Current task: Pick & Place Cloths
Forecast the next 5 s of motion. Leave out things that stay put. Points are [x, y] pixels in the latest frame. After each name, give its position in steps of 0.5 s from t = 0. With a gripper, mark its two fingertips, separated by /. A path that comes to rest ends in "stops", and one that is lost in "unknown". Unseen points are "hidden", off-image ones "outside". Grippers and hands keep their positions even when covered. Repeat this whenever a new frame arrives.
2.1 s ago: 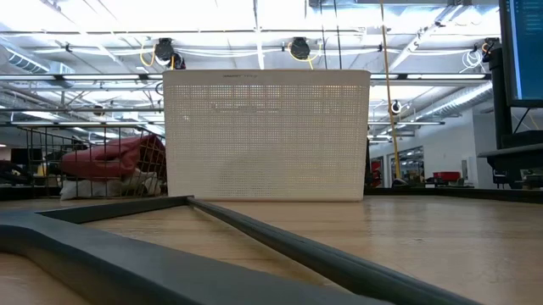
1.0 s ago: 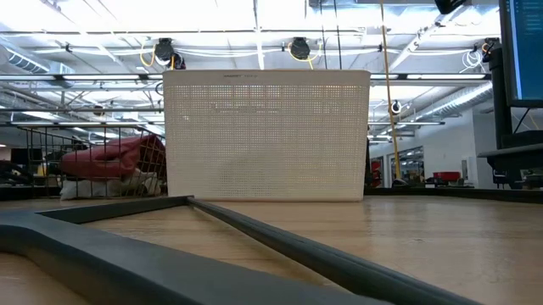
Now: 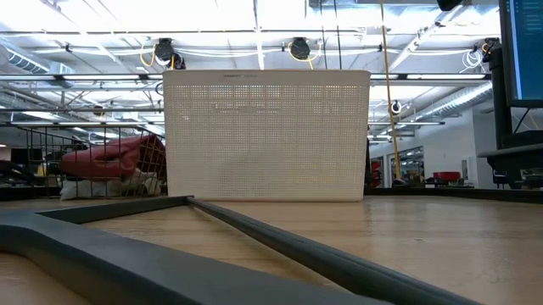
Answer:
robot's left gripper: outside outside outside outside outside outside outside outside [122, 31]/outside [126, 65]/[116, 37] [129, 92]/[124, 66]
robot's right gripper: outside outside outside outside outside outside outside outside outside outside [445, 6]/[445, 6]

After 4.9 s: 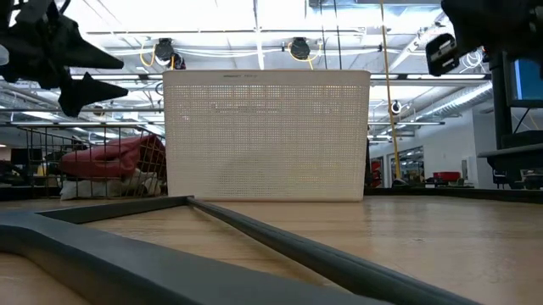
robot's left gripper: [130, 89]/[123, 63] [127, 102]/[125, 79] [127, 112]/[128, 91] stops
robot's right gripper: [446, 2]/[446, 2] [453, 19]/[453, 19] [436, 52]/[436, 52] [438, 63]/[437, 63] stops

